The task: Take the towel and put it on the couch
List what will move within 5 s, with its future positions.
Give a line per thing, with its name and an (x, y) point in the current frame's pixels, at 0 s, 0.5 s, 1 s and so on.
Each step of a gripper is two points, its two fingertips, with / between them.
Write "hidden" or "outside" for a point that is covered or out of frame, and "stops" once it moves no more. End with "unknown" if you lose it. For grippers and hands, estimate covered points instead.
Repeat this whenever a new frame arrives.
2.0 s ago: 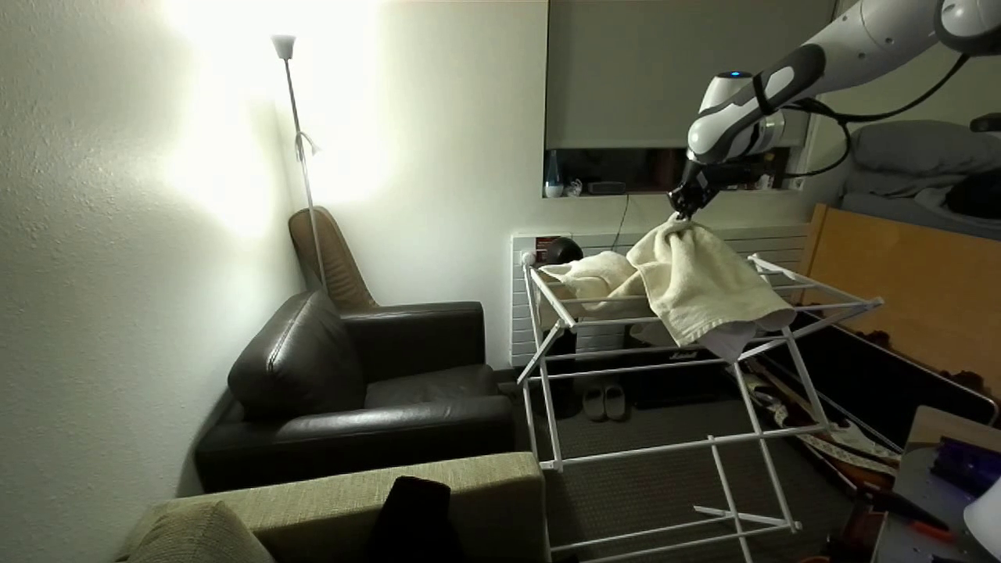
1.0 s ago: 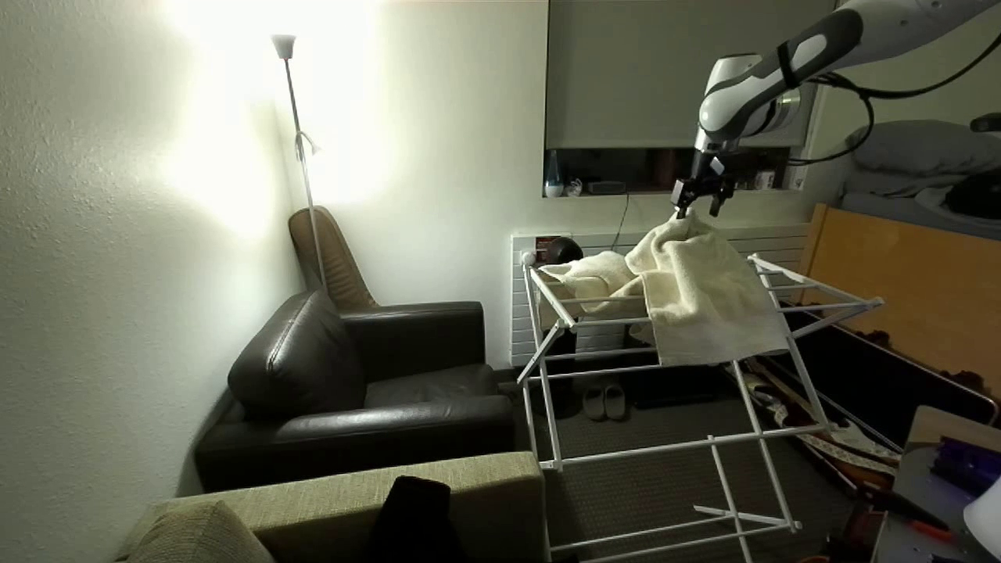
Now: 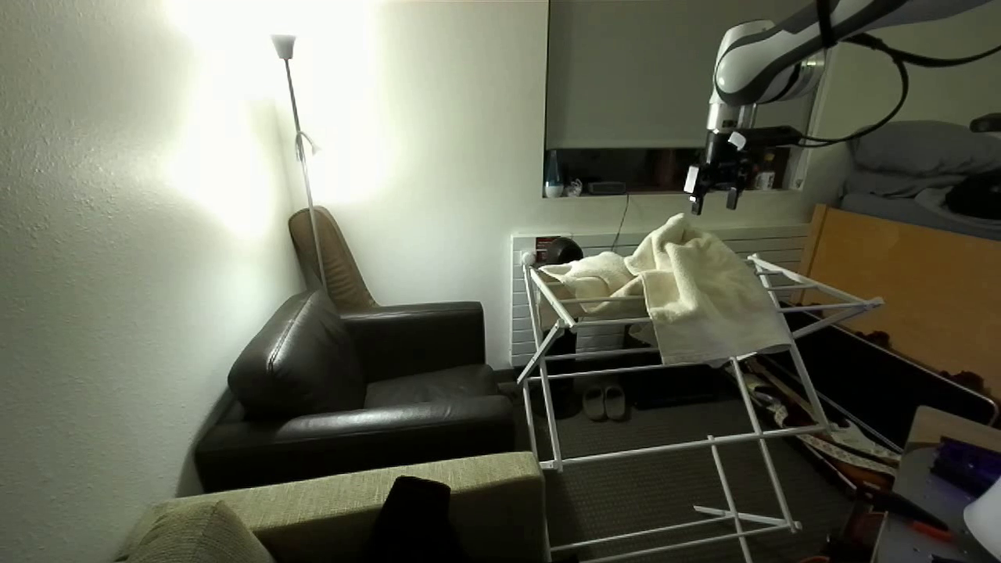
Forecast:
gripper: (730, 209)/(698, 214) (744, 230)/(713, 237) (746, 227)/(718, 240) (746, 223)/(716, 233) (748, 232)/(717, 239) (744, 260)/(712, 264) (741, 276)/(715, 283) (736, 274)/(711, 282) (716, 273)/(689, 276) (713, 279)/(687, 280) (716, 285)/(691, 284)

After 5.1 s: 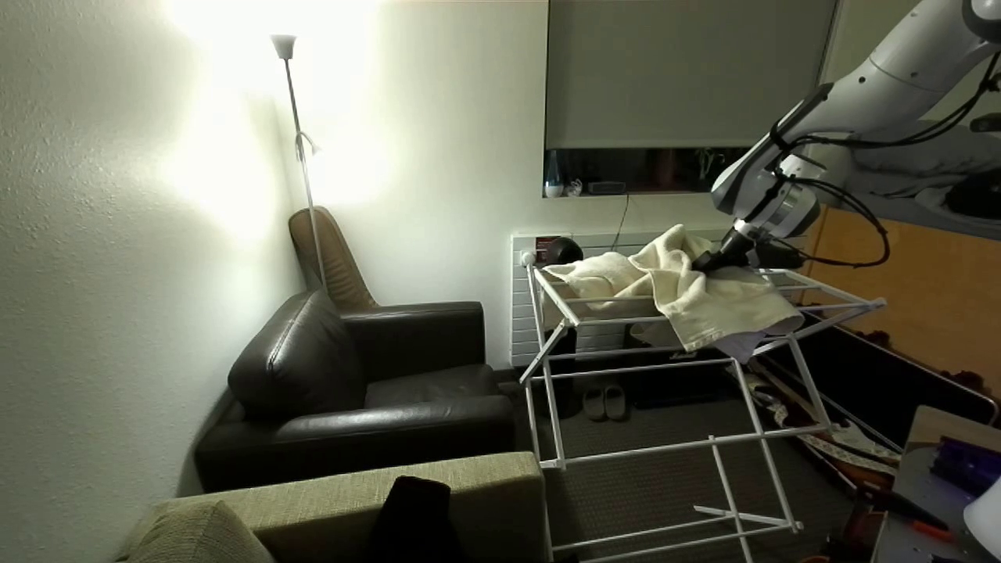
cream towel: (683, 291) (692, 289) (696, 287) (692, 282) (682, 275) (669, 273) (656, 279) (642, 293) stops
gripper: (716, 286)/(694, 286) (719, 286)/(709, 286) (722, 281)/(720, 281) (705, 257)/(704, 258) (682, 238)/(680, 238) (658, 230)/(657, 231) (628, 238)/(627, 239) (607, 253)/(606, 255) (601, 275)/(600, 276) (615, 255)/(614, 255) (615, 256)/(614, 256)

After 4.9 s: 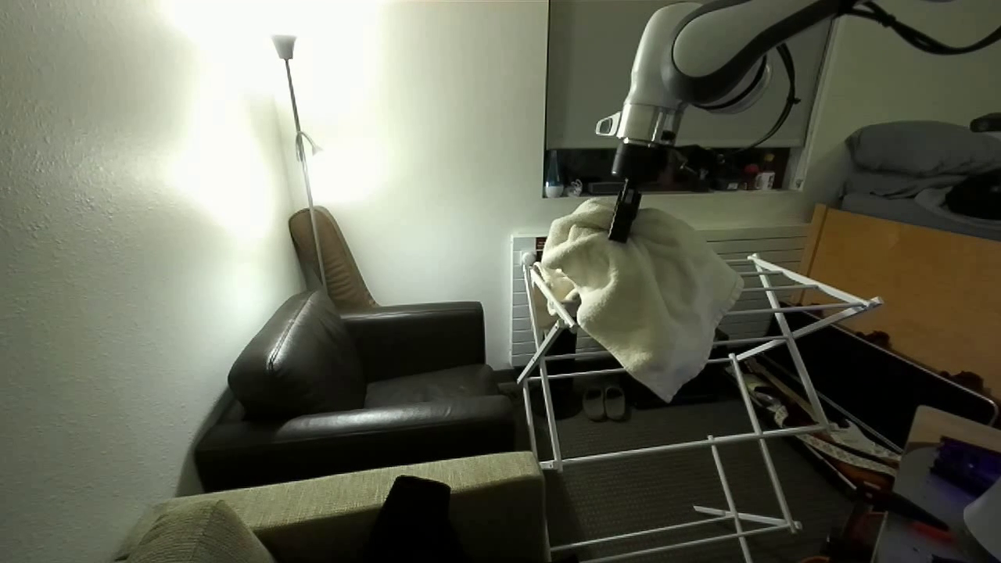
cream towel: (638, 288) (618, 308) (567, 336) (530, 365) (503, 392) (495, 415) (502, 419) (513, 419) (524, 411) (529, 408) (525, 415)
gripper: (614, 256)/(614, 256) (585, 276)/(585, 276) (515, 316)/(515, 317) (475, 351)/(475, 351) (449, 390)/(450, 390) (439, 428)/(440, 428) (450, 437)/(450, 437) (458, 438)/(459, 438) (481, 417)/(482, 417) (485, 415)/(486, 415) (481, 425)/(482, 425)

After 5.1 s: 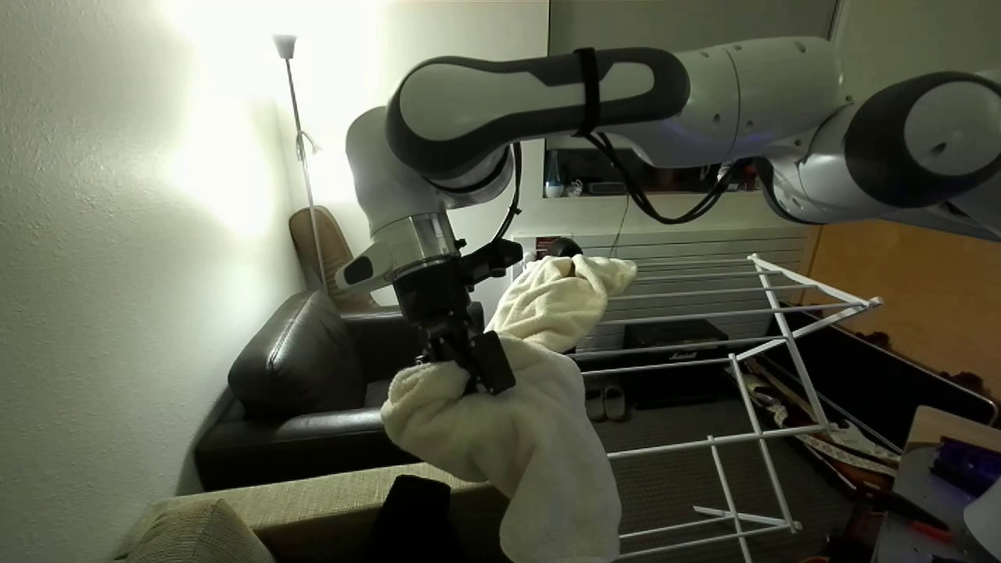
cream towel: (524, 416) (515, 425) (516, 427) (519, 430) (530, 437) (549, 435) stops
gripper: (480, 427)/(481, 427) (468, 430)/(478, 430) (470, 433)/(478, 433) (472, 435)/(479, 435) (461, 432)/(486, 432) (442, 386)/(481, 388) (443, 352)/(475, 357) (448, 311)/(462, 319) (468, 314)/(472, 314) (503, 323)/(510, 321) (548, 329)/(566, 328)

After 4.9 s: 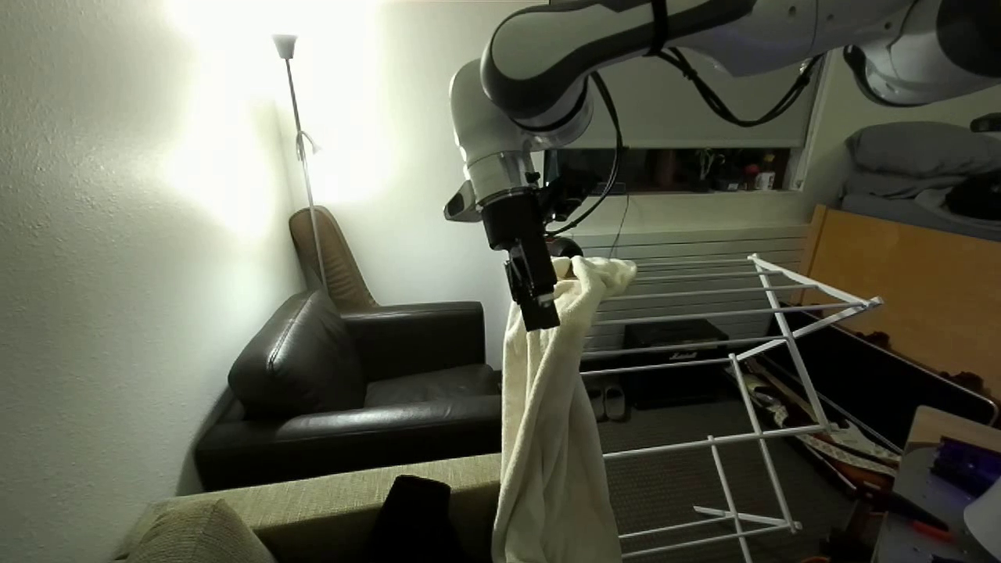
gripper: (536, 329)/(550, 328) (576, 319)/(598, 321) (601, 302)/(626, 305) (613, 290)/(635, 294) (612, 292)/(635, 296) (612, 292)/(635, 296) (628, 280)/(647, 285) (676, 264)/(687, 274) (695, 257)/(694, 269) (683, 254)/(673, 267) (670, 254)/(651, 266)

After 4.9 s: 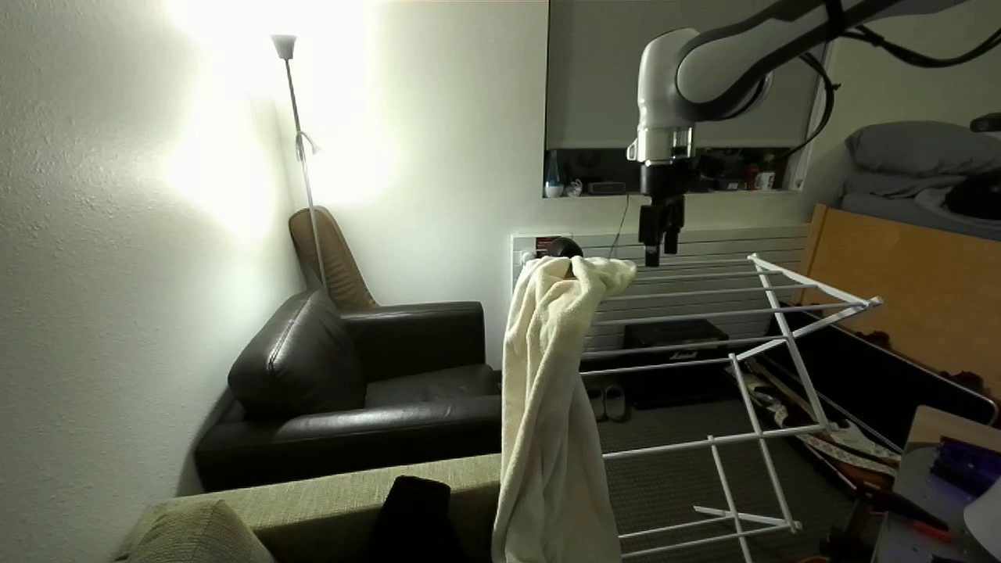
gripper: (671, 254)/(653, 266) (672, 252)/(648, 262) (672, 252)/(649, 262) (655, 244)/(624, 251) (631, 245)/(596, 248) (622, 249)/(586, 252) (619, 257)/(584, 259) (595, 246)/(560, 246) (581, 249)/(546, 247) (587, 265)/(554, 264) (590, 278)/(556, 277)

